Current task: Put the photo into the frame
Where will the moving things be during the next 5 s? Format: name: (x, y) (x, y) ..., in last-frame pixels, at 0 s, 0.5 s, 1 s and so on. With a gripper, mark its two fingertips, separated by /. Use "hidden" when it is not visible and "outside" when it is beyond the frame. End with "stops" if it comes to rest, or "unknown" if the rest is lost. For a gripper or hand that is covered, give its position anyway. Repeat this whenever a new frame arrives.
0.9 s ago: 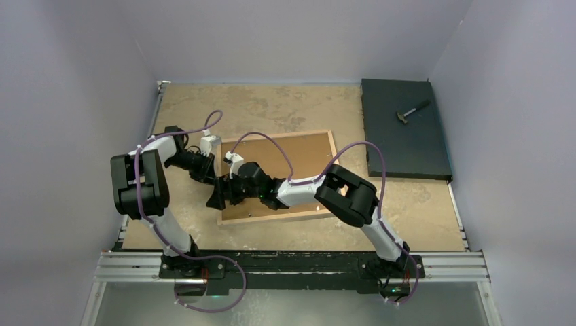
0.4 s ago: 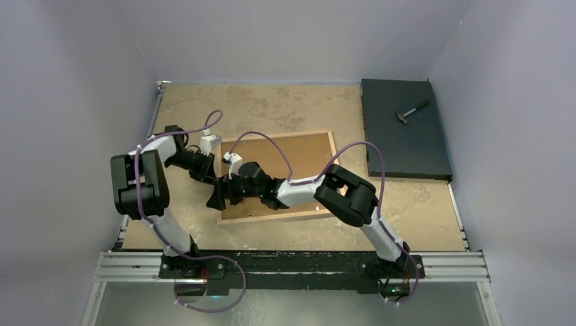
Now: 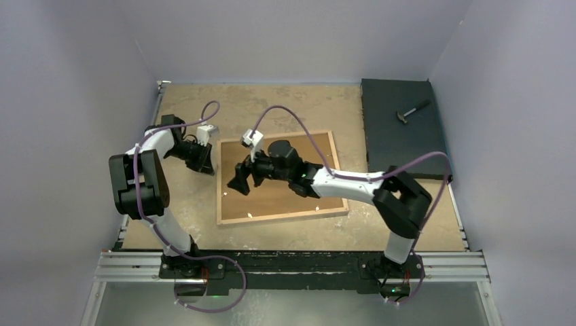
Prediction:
white wooden picture frame: (278, 176) (278, 176) (278, 176) (278, 176) (279, 174) (278, 167) (272, 159) (271, 158) (268, 158) stops
robot's left gripper: (213, 172)/(214, 173) (213, 176)/(215, 176) (209, 171)/(216, 175) (201, 157)/(209, 161) (195, 148)/(204, 155) (198, 165)/(205, 184) (211, 167)/(210, 187) (215, 163)/(212, 179) (214, 161)/(214, 168) (214, 158)/(214, 163) (213, 157)/(213, 163)
robot's right gripper: (228, 185)/(241, 168) (256, 213)/(265, 193) (269, 221)/(271, 201) (271, 221)/(273, 206) (265, 213)/(265, 213) (254, 194)/(254, 194) (242, 181)/(242, 180) (240, 178)/(240, 177) (237, 175)/(237, 175) (244, 167)/(249, 146) (253, 187)/(257, 162)

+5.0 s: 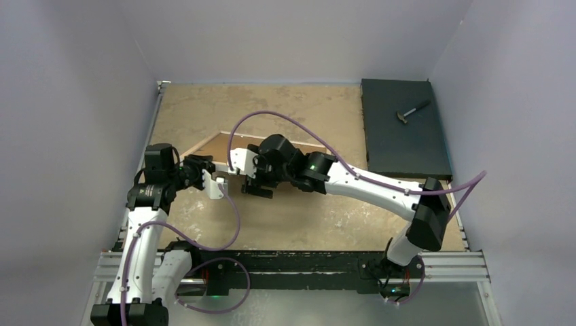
white wooden picture frame: (265, 156) (265, 156) (261, 155) (281, 133) (289, 137) (293, 150) (297, 158) (297, 162) stops
robot's left gripper: (213, 157)/(213, 163) (212, 156)/(213, 161) (195, 114)/(212, 140) (182, 107)/(209, 122) (186, 124)/(212, 131) (185, 150)/(209, 159) (183, 154)/(207, 162) (184, 154)/(208, 162) (186, 151)/(210, 155) (193, 156)/(216, 155) (199, 156)/(223, 159)
robot's right gripper: (253, 187)/(257, 162) (256, 170)/(257, 165) (245, 152)/(248, 145) (273, 103)/(277, 100) (314, 104)/(318, 103) (322, 145)/(325, 147) (336, 143)/(339, 145) (330, 148)/(344, 158) (358, 124)/(379, 134) (379, 135)/(403, 146) (377, 139)/(402, 148)

